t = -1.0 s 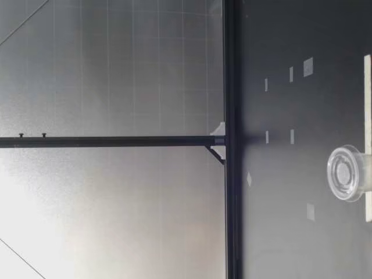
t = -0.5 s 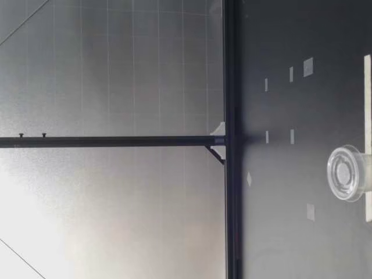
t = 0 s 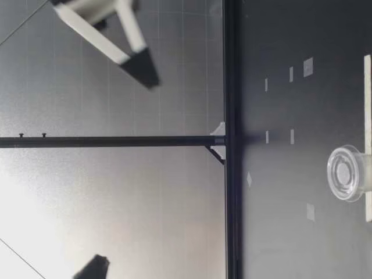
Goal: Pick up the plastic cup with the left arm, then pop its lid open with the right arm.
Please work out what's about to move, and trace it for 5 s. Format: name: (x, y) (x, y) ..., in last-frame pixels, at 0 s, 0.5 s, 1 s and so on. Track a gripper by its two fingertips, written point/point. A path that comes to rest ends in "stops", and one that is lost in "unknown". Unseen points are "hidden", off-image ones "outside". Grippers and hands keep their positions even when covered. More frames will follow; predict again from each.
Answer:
clear plastic cup: (352, 173) (352, 173) (352, 173) (352, 173) (352, 173) (350, 173) (354, 171) (322, 170) (281, 169) (243, 170) (214, 175)
clear plastic lid: (344, 173) (344, 173) (344, 173) (344, 173) (343, 172) (343, 169) (349, 163) (317, 163) (274, 163) (231, 168) (185, 192)
robot's left gripper: (87, 273)/(87, 273) (160, 275)/outside (250, 239)/(264, 251) (300, 224)/(323, 232) (328, 210)/(356, 218) (336, 203)/outside (329, 191)/(365, 197) (346, 181)/outside (355, 183)/(368, 185) (204, 193)/(210, 196) (152, 190)/(156, 192)
robot's right gripper: (140, 78)/(140, 78) (240, 129)/(240, 129) (286, 148)/(286, 148) (313, 154)/(313, 154) (319, 158)/(319, 158) (330, 153)/(330, 153) (336, 150)/(336, 150) (337, 154)/(337, 154) (319, 149)/(311, 140) (129, 110)/(190, 94) (70, 141)/(156, 153)

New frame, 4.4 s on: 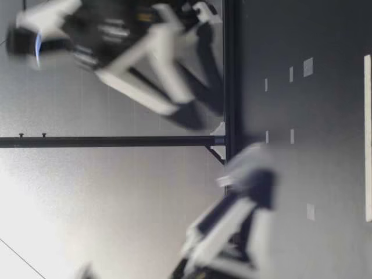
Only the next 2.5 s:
clear plastic cup: (249, 169) (220, 174) (191, 179) (175, 181) (179, 179) (184, 176)
clear plastic lid: (241, 163) (195, 187) (149, 211) (162, 233) (266, 250) (369, 268)
robot's left gripper: (249, 182)/(256, 185) (144, 194)/(147, 196) (156, 187)/(160, 188) (180, 186)/(185, 188) (179, 185)/(185, 187) (190, 181)/(196, 183)
robot's right gripper: (173, 129)/(213, 105) (84, 131)/(169, 142) (46, 133)/(131, 148) outside/(76, 124) outside/(84, 125) (3, 105)/(90, 127)

